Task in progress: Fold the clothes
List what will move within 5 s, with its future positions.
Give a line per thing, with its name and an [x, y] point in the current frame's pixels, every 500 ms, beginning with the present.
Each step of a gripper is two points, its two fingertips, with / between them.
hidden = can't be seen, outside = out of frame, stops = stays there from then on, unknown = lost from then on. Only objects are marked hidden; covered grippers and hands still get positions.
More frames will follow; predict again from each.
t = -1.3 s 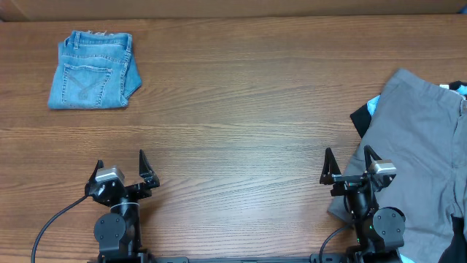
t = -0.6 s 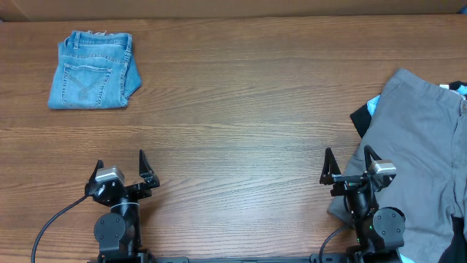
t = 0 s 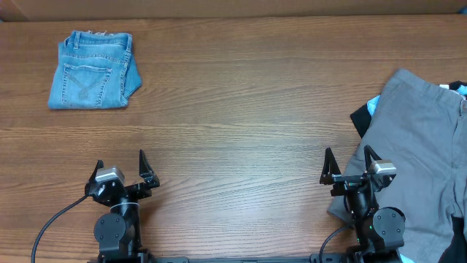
robot's left gripper: [103, 162]/[141, 152] [103, 162]/[141, 152] [103, 161]/[141, 151] [118, 152]/[157, 151] [97, 120]/[143, 117] [114, 102]/[155, 98] [123, 98]/[162, 96] [130, 101]/[166, 98] [137, 104]/[171, 100] stops
robot's right gripper: [327, 150]/[363, 147] [327, 150]/[364, 147] [327, 150]/[364, 147] [330, 147]/[366, 141] [330, 108]/[370, 111] [340, 67]/[371, 80] [382, 60]/[410, 77] [380, 75]/[401, 89] [393, 88]/[396, 91] [401, 43]/[417, 52] [369, 76]/[394, 90]

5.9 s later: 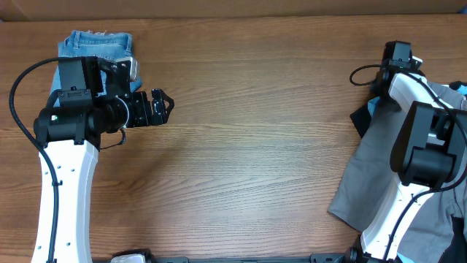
grey shorts: [417, 167] [415, 164] [409, 160] [407, 160] [379, 142] [345, 126] [310, 133] [296, 136] stops
black and light blue shirt: [426, 169] [424, 168] [419, 164] stops
robot's left gripper: [138, 108]/[172, 103] [138, 109]/[172, 104] [138, 109]/[172, 105] [138, 110]/[172, 105] [137, 111]/[171, 106] [71, 95]/[114, 80] [73, 78]/[120, 70] [192, 83]/[222, 90] [220, 60]/[249, 71] [242, 72]/[264, 81] [249, 83]/[257, 86]
robot's right gripper: [392, 93]/[395, 94] [396, 79]/[396, 79] [393, 66]/[394, 66] [391, 67]/[391, 67] [382, 51]/[382, 51] [218, 64]/[235, 57] [235, 53]/[279, 44] [295, 55]/[345, 52] [305, 65]/[349, 71] [305, 70]/[349, 76] [306, 74]/[349, 80]

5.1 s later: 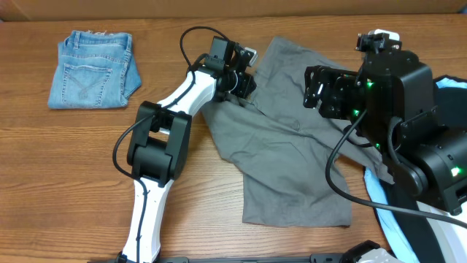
grey shorts: [296, 136] [269, 121] [224, 97] [224, 97] [224, 97] [242, 102] [255, 104] [255, 104] [255, 104] [252, 108] [227, 125]
robot's left gripper: [251, 85]/[254, 86] [209, 64]/[210, 64] [136, 50]/[149, 46] [124, 15]/[140, 14] [97, 14]/[118, 16] [85, 27]/[112, 28] [71, 45]/[105, 44] [119, 112]/[144, 107] [144, 139]/[166, 134] [154, 154]/[154, 154] [130, 172]/[131, 172]
robot's right gripper: [306, 74]/[349, 80] [307, 79]/[350, 85] [308, 83]/[349, 92] [303, 110]/[332, 115] [294, 131]/[311, 134] [329, 132]/[331, 133] [339, 106]/[355, 111] [330, 84]/[352, 92] [323, 98]/[345, 107] [317, 123]/[339, 134] [311, 156]/[328, 167]

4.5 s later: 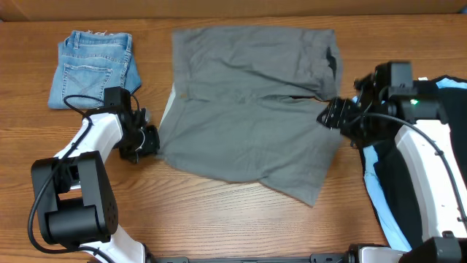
grey shorts: [252, 108] [227, 125] [227, 125] [227, 125] [229, 127] [230, 131] [231, 140] stops
robot's left gripper: [154, 154]/[154, 154] [130, 172]/[131, 172] [134, 174]/[134, 174] [134, 174]/[134, 174] [133, 174]/[134, 174] [134, 183]/[134, 183] [118, 192]/[138, 182] [137, 133]/[150, 129] [150, 116]/[166, 115] [166, 114]/[182, 114] [164, 122]/[180, 123]
robot's right gripper: [317, 123]/[339, 134] [311, 156]/[328, 167] [294, 197]/[313, 211] [289, 208]/[302, 218] [295, 213]/[295, 213] [315, 219]/[316, 220] [310, 176]/[329, 191] [305, 103]/[320, 113] [299, 93]/[317, 97] [308, 56]/[325, 62] [297, 54]/[312, 58]

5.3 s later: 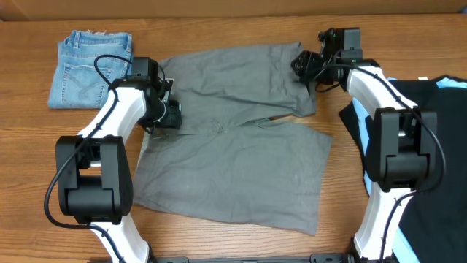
grey shorts: [231, 140] [231, 140] [231, 140] [233, 138] [243, 134] [245, 133] [245, 133] [246, 134] [248, 135] stops
robot's left gripper: [163, 122]/[180, 122] [162, 121]/[181, 121] [161, 121]/[182, 121] [161, 121]/[182, 121] [161, 121]/[182, 121] [157, 106]/[179, 106] [135, 84]/[161, 81] [136, 85]/[161, 83] [137, 95]/[163, 93] [124, 124]/[151, 118] [137, 164]/[159, 155]
robot's right gripper: [292, 65]/[308, 70] [288, 22]/[311, 25] [285, 57]/[300, 59] [292, 55]/[292, 55] [302, 21]/[316, 27] [334, 37]/[352, 48] [321, 89]/[340, 99] [332, 121]/[332, 122] [335, 108]/[348, 115] [357, 83]/[379, 94] [350, 96]/[372, 108]

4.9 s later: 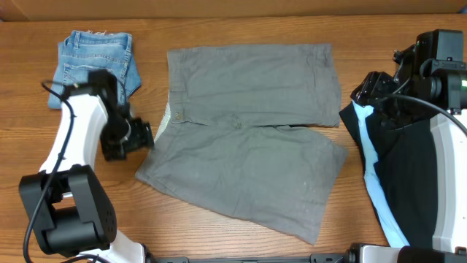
robot's left gripper: [128, 158]/[154, 148] [150, 177]/[162, 171] [154, 174]/[155, 174] [154, 175]/[154, 175] [154, 174]/[154, 174] stops
robot's right gripper: [350, 96]/[372, 108] [350, 92]/[372, 105] [336, 114]/[359, 126] [318, 163]/[337, 178] [312, 203]/[331, 219] [306, 225]/[322, 240] [314, 235]/[317, 238] [308, 235]/[318, 243] [303, 235]/[320, 249] [309, 239]/[314, 245] [303, 239]/[315, 250]

